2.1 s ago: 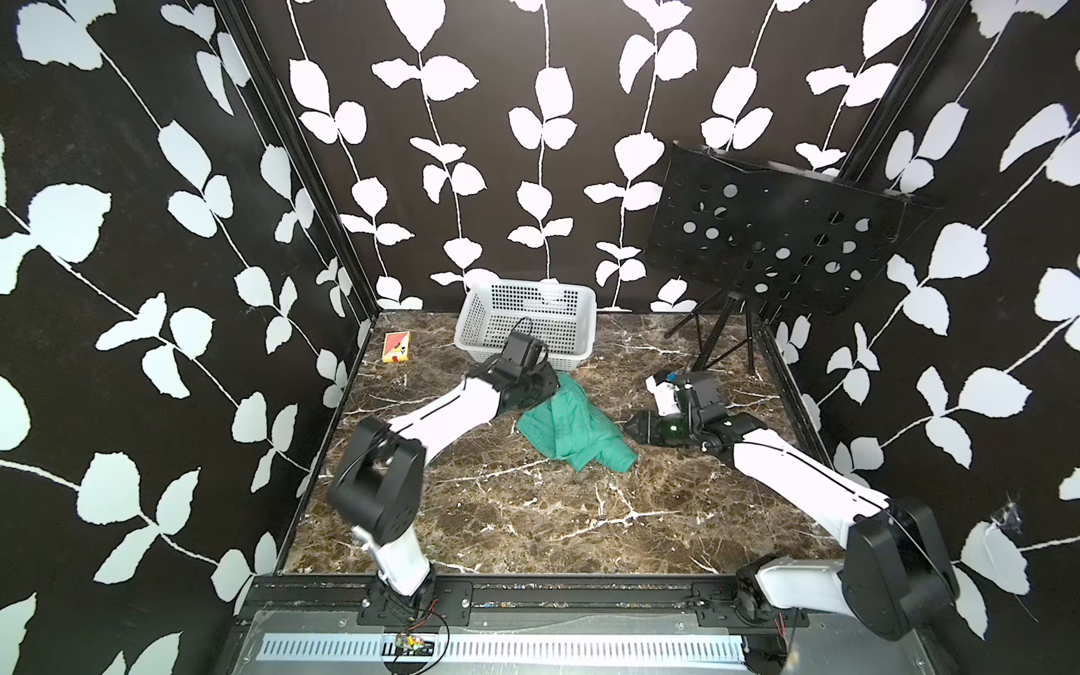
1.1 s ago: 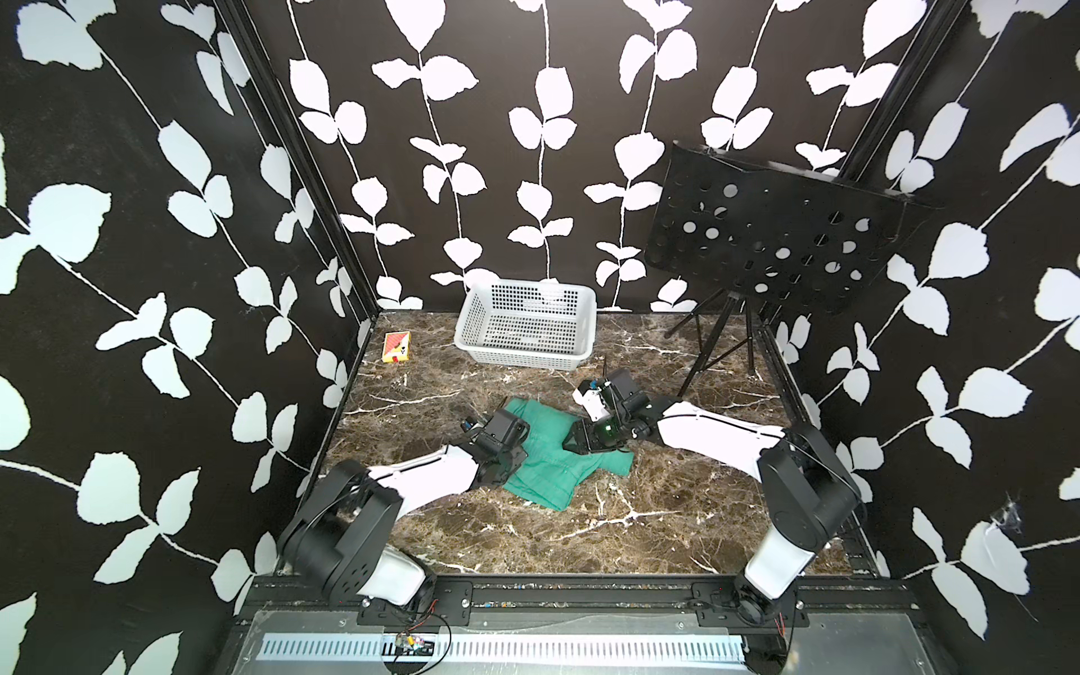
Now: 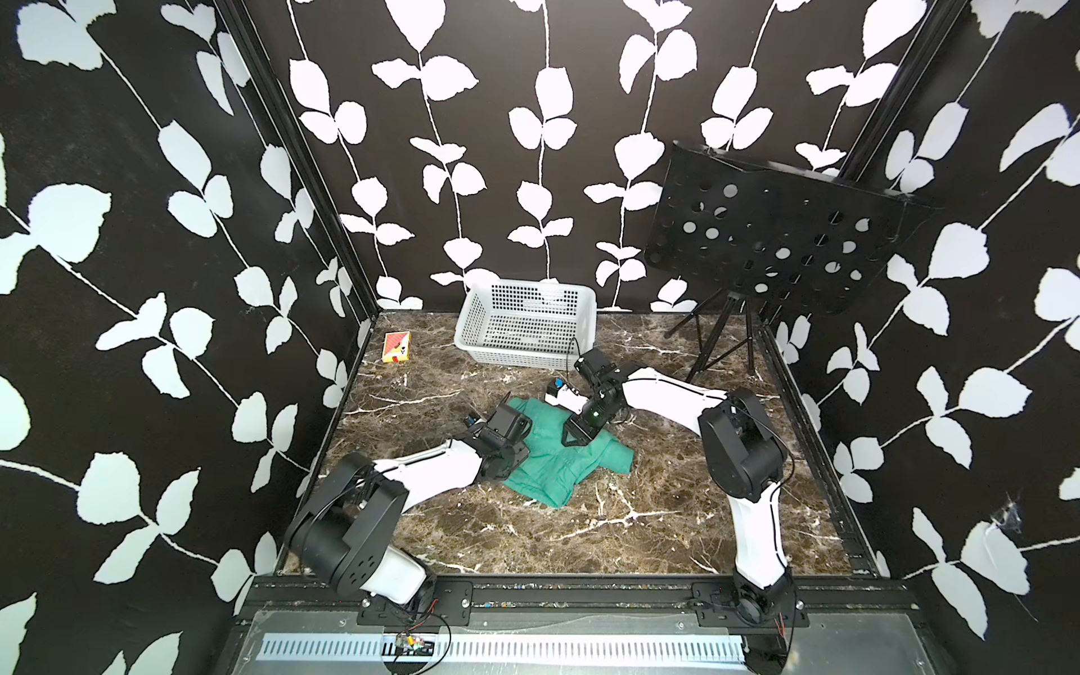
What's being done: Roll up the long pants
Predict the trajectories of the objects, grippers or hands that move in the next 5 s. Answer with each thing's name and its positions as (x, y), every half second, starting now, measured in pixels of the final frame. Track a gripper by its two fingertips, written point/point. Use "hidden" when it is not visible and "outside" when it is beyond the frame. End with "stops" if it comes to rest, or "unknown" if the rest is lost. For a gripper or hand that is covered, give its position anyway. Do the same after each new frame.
green long pants: (560, 451) (563, 445) (589, 390) (559, 449) (543, 485) (535, 483) (539, 474) (543, 466) (546, 461) (547, 459) (559, 455)
robot's left gripper: (509, 460)/(518, 450) (493, 445)/(507, 424) (479, 431)/(494, 410) (480, 463)/(493, 442) (513, 504)/(528, 477) (518, 497)/(534, 461) (533, 486)/(546, 454) (533, 485)/(548, 452) (530, 485)/(544, 448) (533, 474)/(553, 441) (549, 459)/(561, 447)
robot's right gripper: (563, 444)/(571, 434) (567, 441)/(571, 436) (618, 372)/(624, 364) (574, 458)/(579, 449) (537, 493)/(542, 489) (536, 486)/(541, 486) (570, 465)/(599, 449) (558, 492)/(583, 457) (558, 473)/(562, 469) (559, 472)/(562, 468) (565, 467)/(568, 463)

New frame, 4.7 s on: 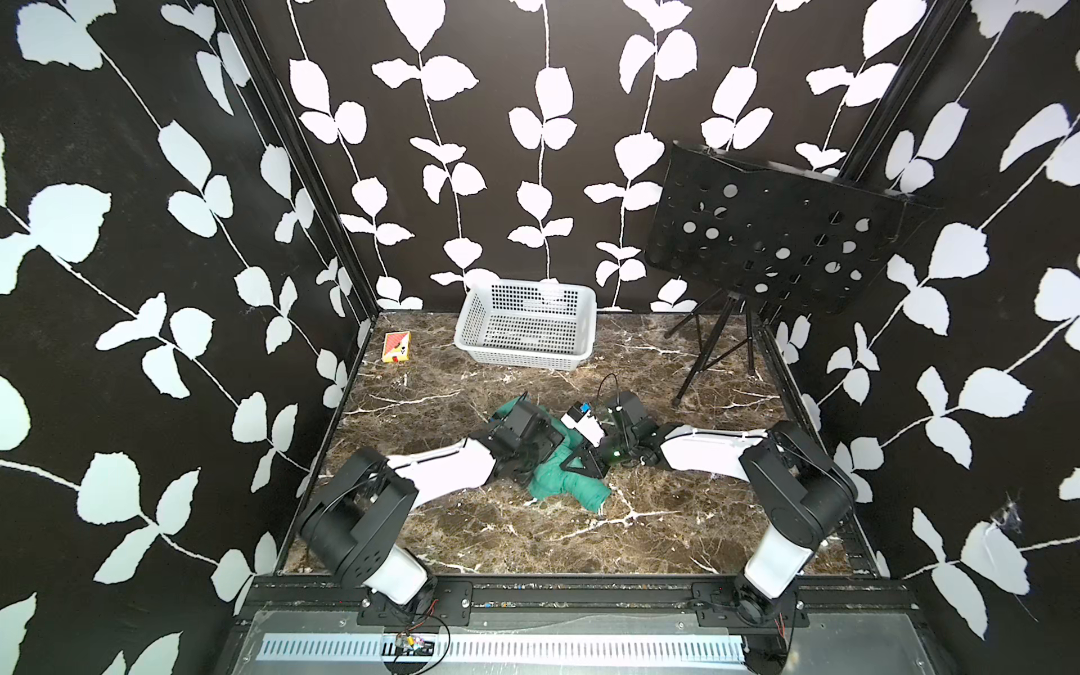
green long pants: (550, 456) (565, 454) (558, 460) (546, 455) (539, 418) (537, 328) (534, 306) (530, 327) stops
robot's left gripper: (537, 470)/(561, 438) (557, 451)/(560, 449) (553, 450)/(559, 446) (532, 458)/(538, 453) (530, 431)/(535, 425) (526, 313)/(529, 305) (531, 288)/(532, 281) (526, 330)/(528, 323) (532, 336)/(534, 303) (507, 324)/(517, 285) (404, 402)/(446, 388)
robot's right gripper: (562, 469)/(565, 465) (569, 464)/(572, 460) (586, 442)/(607, 434) (594, 448)/(618, 451) (625, 428)/(650, 434) (641, 430)/(666, 437) (653, 432)/(678, 440) (664, 439)/(689, 449) (665, 439)/(693, 450) (670, 436)/(698, 447) (702, 415)/(740, 420)

